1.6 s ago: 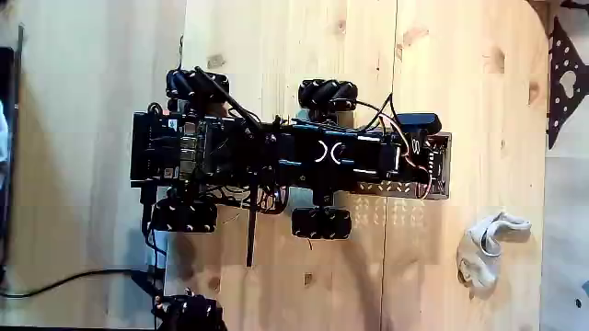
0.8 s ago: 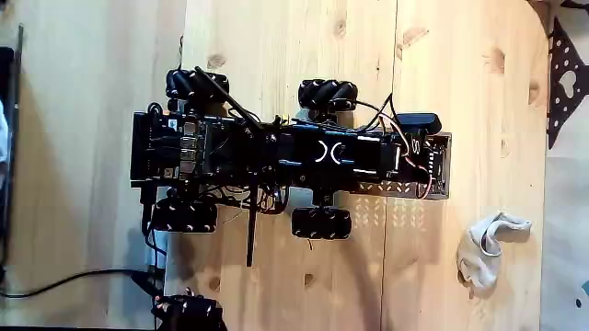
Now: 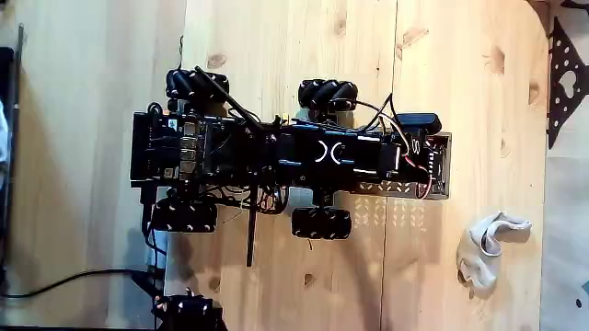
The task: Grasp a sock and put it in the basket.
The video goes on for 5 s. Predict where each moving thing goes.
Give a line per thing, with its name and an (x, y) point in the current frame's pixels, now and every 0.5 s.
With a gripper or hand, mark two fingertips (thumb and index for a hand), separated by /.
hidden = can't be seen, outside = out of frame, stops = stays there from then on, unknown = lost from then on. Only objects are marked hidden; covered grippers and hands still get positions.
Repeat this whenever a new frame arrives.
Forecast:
gripper: (426, 171)/(426, 171) (443, 159)/(444, 159) (492, 165)/(492, 166) (550, 205)/(550, 206) (584, 258)/(584, 258) outside (580, 222)/outside (528, 275)/(562, 296) (509, 275)/(561, 300) (480, 254)/(526, 271) (477, 244)/(519, 253)

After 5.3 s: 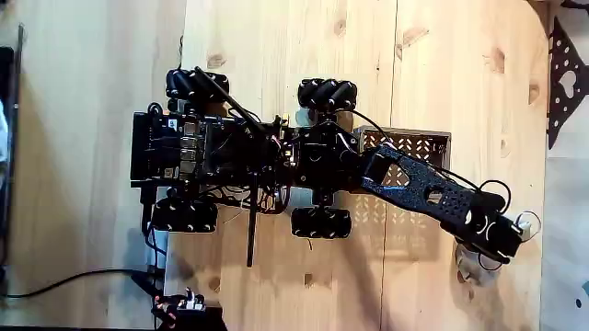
white sock: (485, 248) (467, 249) (524, 261) (519, 239) (493, 206) (455, 182) (427, 182) (421, 185) (412, 187) (421, 192) (421, 193)
human hand: outside outside outside outside outside (143, 322)/(180, 309) (145, 318)/(182, 304) (147, 322)/(183, 307) (147, 329)/(184, 320) (155, 329)/(190, 327) (148, 321)/(186, 311)
gripper: (472, 239)/(503, 245) (469, 239)/(470, 239) (550, 247)/(550, 248) (577, 237)/(577, 238) (532, 188)/(533, 189) (480, 162)/(481, 162) (450, 168)/(457, 170) (440, 171)/(478, 178) (432, 173)/(469, 177) (422, 168)/(458, 170) (423, 168)/(436, 169)

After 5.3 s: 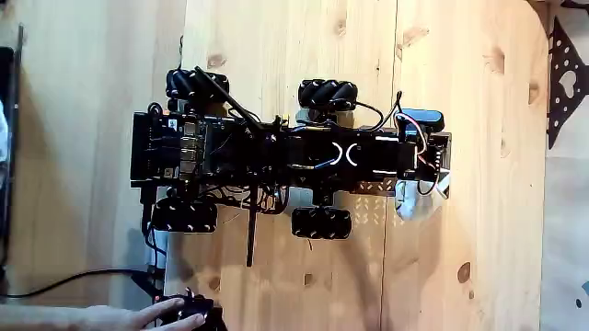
human hand: (144, 315)/(183, 301) (152, 307)/(189, 295) (154, 308)/(190, 298) (153, 310)/(191, 303) outside outside outside outside outside outside outside

